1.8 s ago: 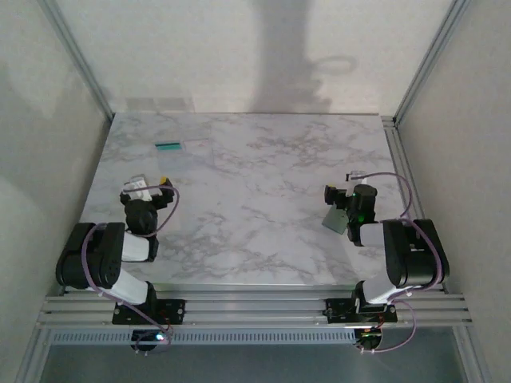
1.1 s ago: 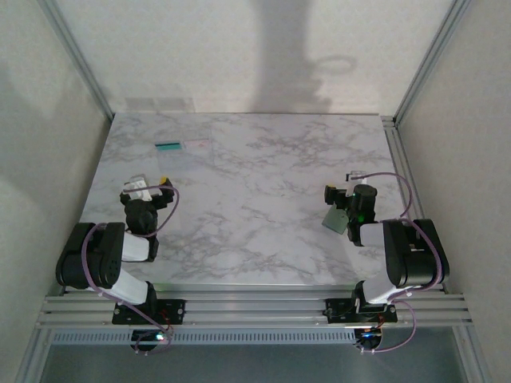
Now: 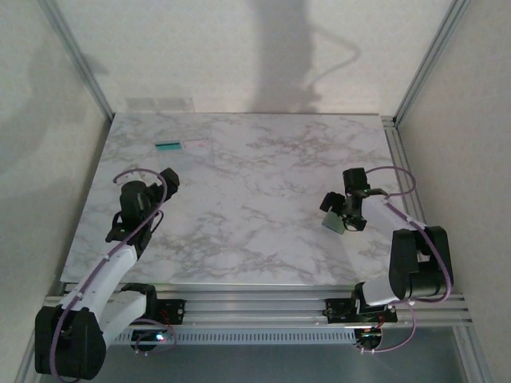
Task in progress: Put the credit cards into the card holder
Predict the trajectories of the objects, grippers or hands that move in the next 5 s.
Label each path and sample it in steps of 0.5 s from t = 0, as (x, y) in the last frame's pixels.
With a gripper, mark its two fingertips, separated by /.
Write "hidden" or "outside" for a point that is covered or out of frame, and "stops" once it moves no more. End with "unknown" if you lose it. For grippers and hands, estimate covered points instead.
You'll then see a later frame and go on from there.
green card holder: (339, 216) (336, 215) (312, 219) (288, 222) (264, 226) (258, 227) stops
robot's left gripper: (146, 186)/(168, 171) (167, 194)/(189, 181) (176, 196)/(196, 184) (207, 207)/(222, 200) (238, 217)/(249, 213) (242, 217)/(247, 215) (245, 215)/(245, 215) stops
robot's right gripper: (327, 208)/(351, 221) (325, 213)/(347, 222) (273, 223)/(294, 221) (268, 228)/(286, 225) (268, 228)/(276, 227) (255, 231)/(263, 232) (255, 232)/(268, 228) (266, 222)/(269, 221) (255, 226)/(263, 224) (265, 219)/(265, 219) (280, 223)/(284, 222)

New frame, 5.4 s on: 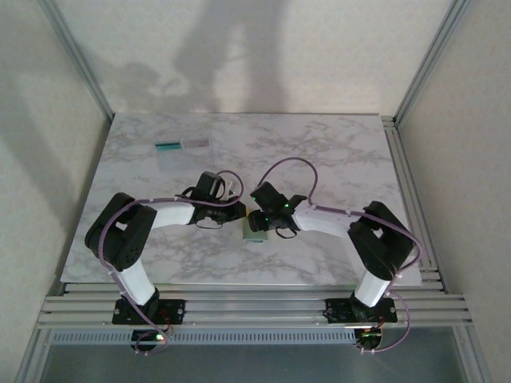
robot's left gripper: (247, 214)/(247, 214) (247, 213)/(247, 213) (243, 217)/(248, 215) (238, 218)/(250, 214) (233, 215)/(246, 211) (229, 215)/(238, 212) (229, 215)/(237, 212) (210, 186)/(223, 180) (167, 168)/(182, 156) (155, 179)/(166, 164) (156, 188)/(167, 173)
robot's right gripper: (255, 222)/(267, 219) (264, 218)/(264, 218) (280, 223)/(280, 223) (259, 216)/(259, 216) (249, 214)/(249, 214) (271, 215)/(271, 215) (284, 218)/(288, 218) (272, 207)/(288, 206) (246, 194)/(263, 192) (214, 161)/(228, 160) (209, 154)/(224, 153)

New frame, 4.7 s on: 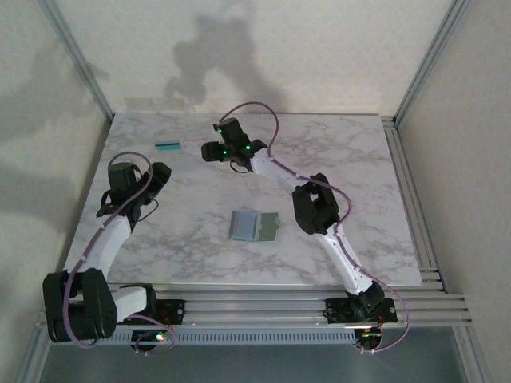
clear acrylic card stand: (184, 154) (184, 154) (184, 154) (184, 154) (184, 154) (185, 154) (196, 160) (207, 165) (217, 171) (225, 176) (224, 175)
pale pink credit card: (196, 144) (196, 144) (196, 144) hidden hidden hidden hidden hidden hidden (238, 171) (236, 172)
teal credit card: (168, 145) (168, 145) hidden (168, 145) (168, 145) (168, 145) (180, 151) (190, 157) (200, 162) (208, 167) (208, 166)
robot's left gripper: (155, 184)/(166, 169) (160, 187)/(168, 175) (193, 160)/(202, 153) (209, 161)/(222, 156) (208, 160)/(218, 157) (211, 161)/(216, 160) (218, 163)/(222, 162) (243, 186)/(248, 187) (236, 191)/(250, 195) (194, 185)/(210, 181) (190, 194)/(204, 186)
robot's right gripper: (206, 152)/(221, 150) (211, 161)/(225, 161) (245, 153)/(259, 155) (279, 174)/(294, 175) (282, 175)/(297, 175) (283, 174)/(298, 175) (286, 174)/(301, 175) (291, 173)/(307, 176) (268, 160)/(282, 162) (243, 156)/(253, 154) (244, 162)/(247, 161)

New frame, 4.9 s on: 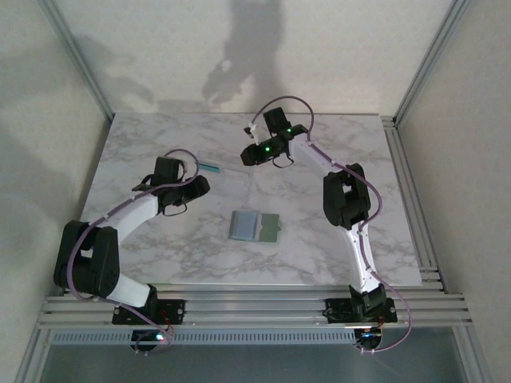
clear acrylic card stand: (224, 176) (221, 175) (249, 168) (268, 167) (279, 166) (279, 166) (283, 166) (286, 166) (289, 166) (291, 167) (293, 167)
pale pink credit card: (236, 172) (235, 172) (259, 169) (276, 172) (286, 173) (285, 173) hidden hidden hidden hidden hidden
teal credit card: (208, 167) (208, 164) (247, 149) (270, 149) (284, 148) hidden hidden hidden hidden hidden hidden
robot's left gripper: (191, 193)/(205, 186) (190, 195)/(204, 187) (193, 195)/(207, 187) (197, 194)/(210, 187) (201, 196)/(213, 188) (201, 202)/(213, 193) (199, 204)/(212, 197) stops
robot's right gripper: (242, 162)/(247, 160) (245, 163)/(246, 163) (271, 167)/(272, 167) (295, 173)/(296, 173) (277, 166)/(300, 163) (282, 177)/(305, 167) (292, 173)/(310, 166) (300, 172)/(308, 168) (307, 170)/(307, 170) (304, 172)/(304, 172) (301, 179)/(304, 177)

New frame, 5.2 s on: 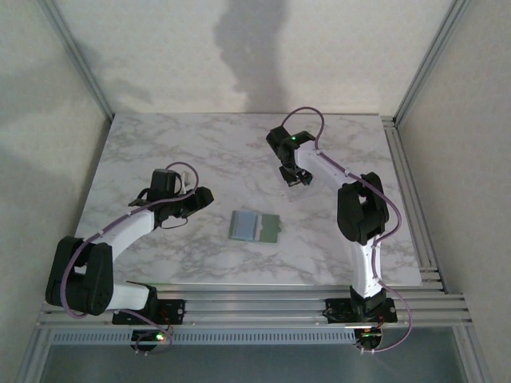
pale pink credit card: hidden (298, 170) (283, 198) (267, 223) (264, 226) (263, 226) (263, 225) (262, 225) (261, 224) (258, 226) (257, 227)
robot's left gripper: (199, 205)/(212, 198) (200, 204)/(212, 198) (219, 213)/(231, 209) (228, 221)/(237, 218) (229, 222)/(236, 220) (230, 222)/(235, 221) (230, 220)/(235, 219) (231, 221)/(235, 219) (231, 222)/(235, 220) stops
robot's right gripper: (303, 178)/(304, 178) (302, 168)/(302, 168) (287, 200)/(287, 200) (267, 232)/(267, 232) (265, 232)/(265, 232) (264, 231)/(264, 231) (262, 230)/(264, 232) (264, 230)/(265, 231) (261, 229)/(262, 230) (258, 228)/(260, 230) (253, 230)/(258, 233)

